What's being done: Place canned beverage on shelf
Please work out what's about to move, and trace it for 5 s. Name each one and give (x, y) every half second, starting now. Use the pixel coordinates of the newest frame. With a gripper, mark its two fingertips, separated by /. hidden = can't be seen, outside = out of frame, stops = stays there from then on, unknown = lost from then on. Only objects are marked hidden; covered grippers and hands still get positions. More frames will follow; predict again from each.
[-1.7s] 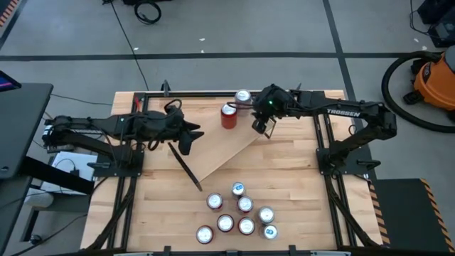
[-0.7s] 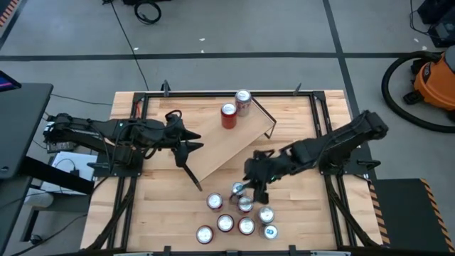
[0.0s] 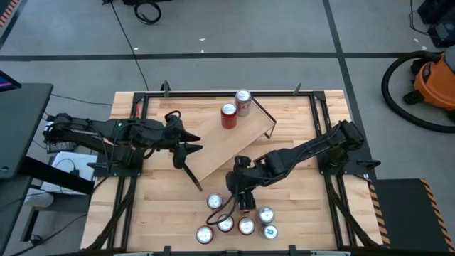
slim blue and silver can: hidden hidden hidden hidden hidden (232, 138) (226, 137) stops
robot's left gripper: (201, 139)/(203, 147) (199, 139)/(201, 147) (199, 139)/(201, 148) (199, 139)/(201, 148) (200, 142)/(202, 150) (208, 147)/(209, 155) (209, 143)/(210, 150) (208, 142)/(210, 149) (207, 142)/(209, 150) (203, 130)/(208, 137) (209, 124)/(214, 131)
robot's right gripper: (233, 195)/(232, 179) (236, 195)/(235, 179) (238, 197)/(237, 181) (236, 192)/(235, 180) (238, 179)/(237, 166) (233, 150)/(233, 137) (228, 141)/(227, 128) (226, 141)/(225, 128) (224, 138)/(224, 122) (237, 148)/(238, 132) (231, 139)/(237, 124)

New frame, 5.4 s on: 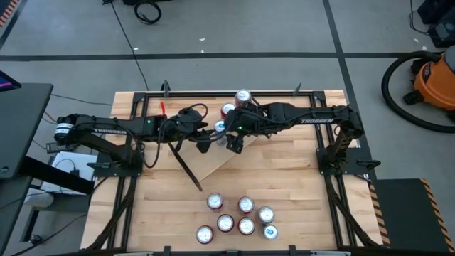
slim blue and silver can: (222, 133) (222, 132) (221, 130) (220, 129) (219, 127) (218, 125) (218, 124) (217, 124) (216, 123) stops
robot's left gripper: (209, 124)/(214, 131) (206, 122)/(212, 129) (208, 117)/(214, 123) (208, 120)/(213, 126) (205, 119)/(211, 125) (204, 116)/(210, 122) (204, 116)/(210, 122) (201, 114)/(208, 120) (205, 111)/(211, 118) (202, 115)/(208, 122) (199, 114)/(204, 122)
robot's right gripper: (227, 135)/(233, 120) (230, 141)/(237, 126) (224, 152)/(229, 136) (224, 146)/(228, 131) (224, 150)/(228, 135) (219, 145)/(223, 130) (219, 144)/(223, 129) (221, 141)/(226, 126) (218, 140)/(223, 126) stops

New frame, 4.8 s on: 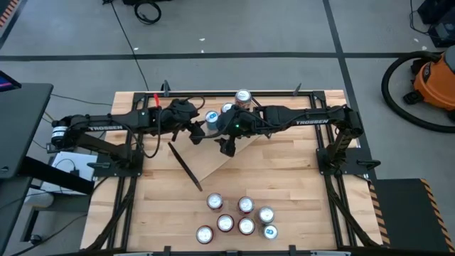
robot's left gripper: (200, 114)/(205, 121) (193, 116)/(198, 123) (191, 129)/(195, 136) (195, 156)/(196, 165) (212, 185)/(212, 195) (228, 193)/(228, 207) (233, 194)/(233, 211) (232, 210)/(231, 227) (230, 216)/(228, 232) (231, 213)/(229, 230) (230, 214)/(228, 236)
robot's right gripper: (215, 141)/(219, 126) (221, 150)/(225, 135) (229, 178)/(229, 161) (226, 182)/(227, 166) (254, 168)/(257, 151) (272, 174)/(275, 156) (276, 174)/(282, 156) (278, 178)/(284, 161) (280, 180)/(286, 163) stops

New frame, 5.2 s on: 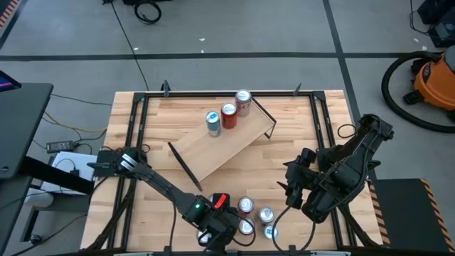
red soda can: hidden hidden hidden hidden (241, 155) (242, 134) stops
robot's left gripper: (230, 213)/(228, 235) (231, 214)/(228, 232) (234, 208)/(232, 226) (239, 178)/(240, 196) (242, 141)/(245, 157) (244, 119)/(248, 134) (240, 118)/(244, 133) (241, 122)/(245, 138) (241, 115)/(247, 134) (240, 118)/(246, 139) (220, 189)/(221, 212)
robot's right gripper: (278, 182)/(284, 165) (278, 182)/(284, 165) (277, 181)/(283, 164) (277, 180)/(283, 163) (278, 176)/(285, 159) (277, 172)/(285, 157) (276, 171)/(285, 155) (276, 171)/(285, 156) stops

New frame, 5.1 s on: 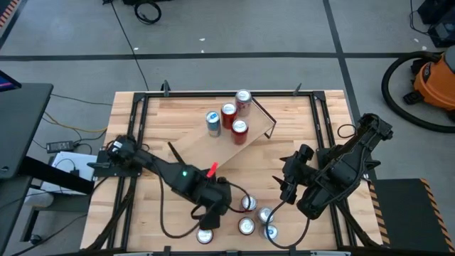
robot's left gripper: (216, 192)/(218, 214) (218, 191)/(215, 212) (218, 191)/(215, 212) (218, 193)/(217, 211) (221, 195)/(219, 211) (225, 178)/(225, 195) (212, 137)/(218, 153) (184, 131)/(193, 143) (180, 130)/(189, 141) (185, 128)/(194, 140) (197, 124)/(205, 137)

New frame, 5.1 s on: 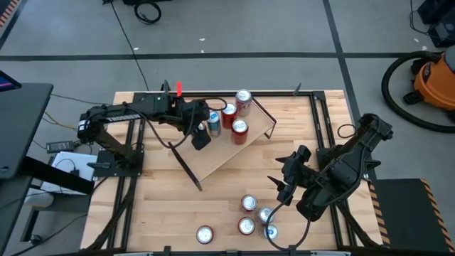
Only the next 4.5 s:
robot's left gripper: (197, 124)/(206, 136) (198, 122)/(207, 135) (198, 123)/(208, 137) (197, 115)/(208, 131) (207, 131)/(213, 150) (217, 174)/(220, 197) (245, 189)/(246, 211) (255, 190)/(250, 211) stops
robot's right gripper: (268, 176)/(276, 160) (268, 177)/(276, 160) (268, 177)/(276, 160) (268, 177)/(276, 160) (268, 177)/(275, 160) (267, 179)/(274, 162) (274, 195)/(278, 178) (290, 194)/(296, 178) stops

